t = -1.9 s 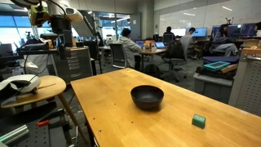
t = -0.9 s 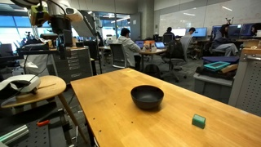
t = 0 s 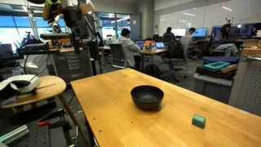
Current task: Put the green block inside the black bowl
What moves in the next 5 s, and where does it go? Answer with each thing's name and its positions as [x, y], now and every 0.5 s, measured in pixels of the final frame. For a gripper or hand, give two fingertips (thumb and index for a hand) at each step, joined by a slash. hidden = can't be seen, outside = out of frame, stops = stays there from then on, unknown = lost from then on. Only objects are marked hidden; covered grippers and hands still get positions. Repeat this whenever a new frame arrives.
human hand: outside [8, 39]/[9, 42] [13, 48]/[15, 51] [19, 57]/[22, 60] [23, 61]/[28, 62] [26, 67]/[32, 67] outside outside outside outside outside
gripper: [86, 49]/[79, 54] [112, 41]/[102, 47] [135, 44]/[123, 49] [155, 50]/[141, 54] [173, 57]/[155, 61] [189, 67]/[168, 70] [197, 78]/[175, 79] [202, 91]/[179, 90] [209, 104]/[185, 100] [216, 113]/[191, 106] [217, 120]/[192, 112]

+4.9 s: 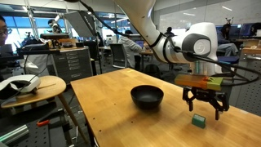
green block: [199, 121] [199, 121] [199, 121] [198, 117] [194, 103] [186, 89] [164, 84] [151, 90] [144, 97] [144, 100] [145, 100]
human hand: outside outside outside outside outside [12, 64]/[19, 66] [9, 66]/[16, 68] [4, 69]/[11, 71] [3, 71]/[10, 73] [4, 70]/[11, 72] [7, 62]/[14, 64]
gripper: [217, 120]/[193, 112] [215, 124]/[192, 115] [211, 128]/[195, 120] [209, 125]/[197, 119] [213, 112]/[200, 108] [194, 93]/[184, 90] [170, 86]/[162, 84] [157, 93]/[150, 91] [150, 100]/[143, 97] [150, 103]/[143, 100] [155, 98]/[142, 93]

